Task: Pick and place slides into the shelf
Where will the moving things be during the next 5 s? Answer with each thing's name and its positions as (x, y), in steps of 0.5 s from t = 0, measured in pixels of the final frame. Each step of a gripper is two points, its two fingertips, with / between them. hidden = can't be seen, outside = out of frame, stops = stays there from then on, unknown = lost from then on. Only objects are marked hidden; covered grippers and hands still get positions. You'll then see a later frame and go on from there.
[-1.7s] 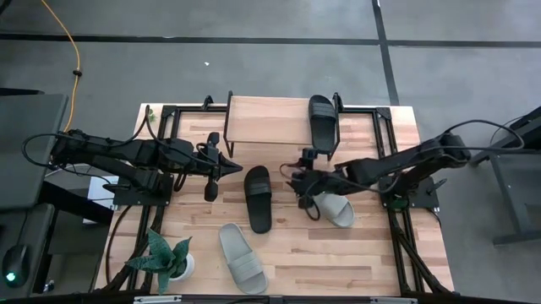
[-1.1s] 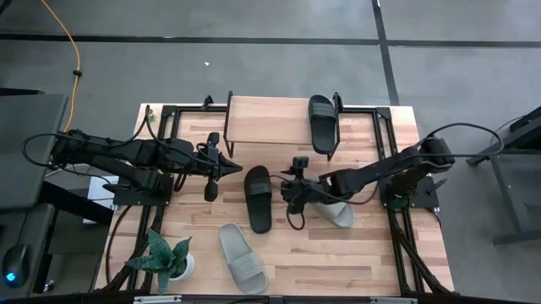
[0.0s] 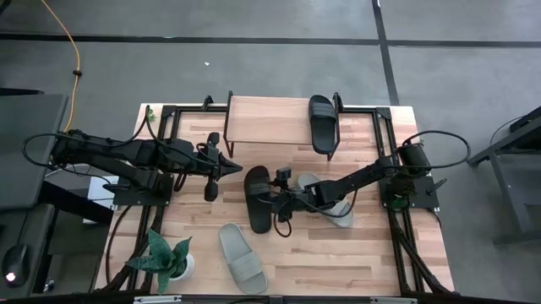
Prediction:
black slide sandal: (259, 199) (259, 199) (259, 199) (259, 199) (260, 198) (262, 199) (263, 200) (263, 194) (263, 187) (267, 175) (273, 160)
robot's right gripper: (267, 196)/(266, 184) (266, 198)/(265, 185) (263, 195)/(263, 183) (263, 192)/(263, 180) (263, 189)/(263, 180) (263, 187)/(263, 187) (262, 187)/(262, 187) (260, 182)/(260, 182) (263, 174)/(263, 174) (268, 166)/(268, 166) (279, 149)/(279, 149)

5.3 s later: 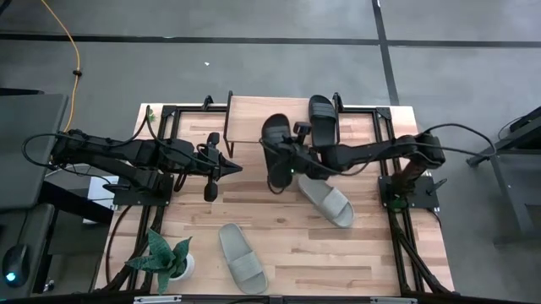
black slide sandal: (277, 151) (280, 141) (283, 130) (286, 120) (289, 117) (292, 116) (299, 113) (301, 114) (298, 116) (295, 118) (293, 120)
robot's right gripper: (283, 136)/(283, 136) (287, 117)/(287, 117) (289, 110)/(289, 110) (292, 105)/(292, 105) (296, 102)/(296, 102) (298, 100)/(298, 100) (308, 95)/(308, 95) (310, 98)/(310, 98) (308, 99)/(308, 99) (299, 104)/(299, 104) (299, 105)/(299, 105)

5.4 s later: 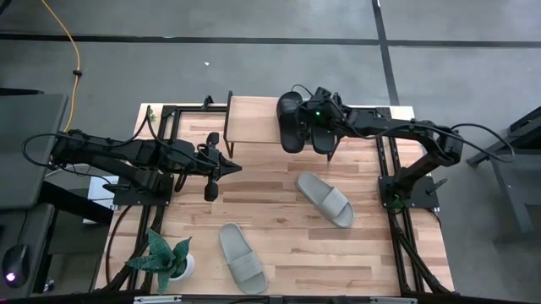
robot's right gripper: (298, 108)/(298, 108) (301, 107)/(301, 107) (303, 108)/(303, 108) (304, 109)/(304, 108) (304, 114)/(308, 105) (302, 115)/(306, 106) (300, 115)/(304, 105) (289, 118)/(291, 112) (286, 108)/(286, 108) (274, 103)/(274, 103) (276, 106)/(276, 106)

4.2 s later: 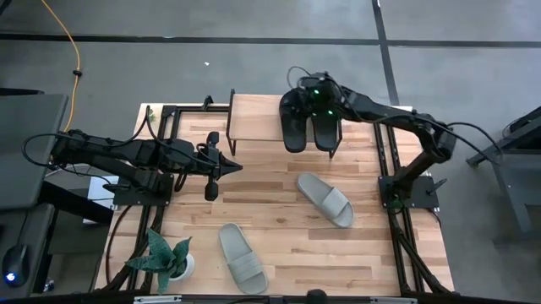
black slide sandal: (294, 121) (295, 121) (295, 121) (299, 120) (305, 119) stops
robot's left gripper: (242, 168)/(242, 168) (242, 168)/(242, 168) (242, 168)/(242, 168) (242, 168)/(242, 168) (242, 168)/(242, 168) (242, 168)/(242, 168) (241, 169)/(241, 169) (239, 166)/(239, 166) (237, 168)/(237, 168) (238, 187)/(238, 187) (232, 219)/(232, 219)
robot's right gripper: (281, 108)/(281, 108) (274, 105)/(274, 105) (278, 108)/(278, 108) (285, 108)/(285, 108) (294, 104)/(294, 104) (287, 107)/(287, 107) (277, 117)/(277, 117) (280, 138)/(280, 138) (287, 156)/(287, 155) (287, 155)/(287, 155) (290, 161)/(290, 161)

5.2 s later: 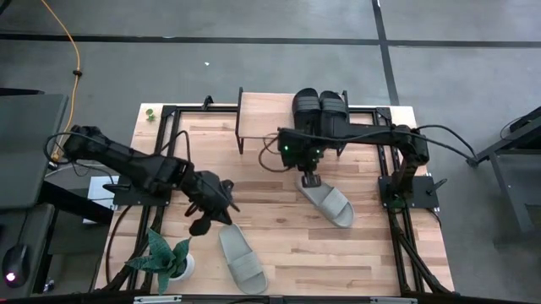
robot's left gripper: (230, 224)/(230, 224) (241, 214)/(241, 214) (245, 213)/(245, 213) (247, 209)/(247, 209) stops
robot's right gripper: (300, 169)/(300, 169) (310, 193)/(309, 187) (326, 197)/(324, 189) (337, 204)/(336, 196) (338, 207)/(339, 200) (340, 211)/(340, 204) (340, 213)/(340, 206) (340, 215)/(340, 209) (339, 211)/(340, 204) (337, 208)/(337, 201) (332, 201)/(334, 195)

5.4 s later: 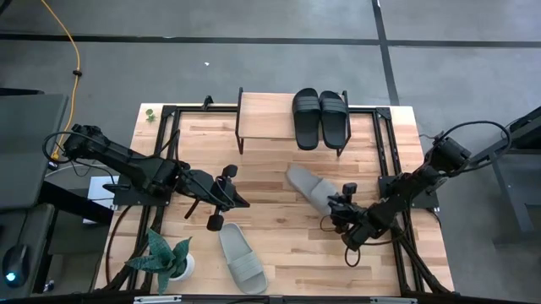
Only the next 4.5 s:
gray slide sandal: (315, 191) (313, 191) (307, 191) (296, 188) (292, 179) (287, 175) (283, 171) (278, 165) (273, 156) (270, 150)
robot's left gripper: (249, 206)/(249, 206) (249, 206)/(249, 206) (250, 204)/(250, 204) (250, 204)/(250, 204) (249, 204)/(249, 204) (254, 199)/(254, 199) (259, 193)/(259, 193) (261, 193)/(260, 201) (261, 190)/(261, 202) (257, 179)/(258, 191)
robot's right gripper: (327, 201)/(327, 197) (325, 198)/(325, 198) (314, 196)/(314, 196) (309, 187)/(309, 187) (306, 182)/(306, 182) (298, 176)/(298, 176) (294, 168)/(294, 168) (289, 162)/(289, 162) (290, 154)/(290, 154) (278, 151)/(278, 151)

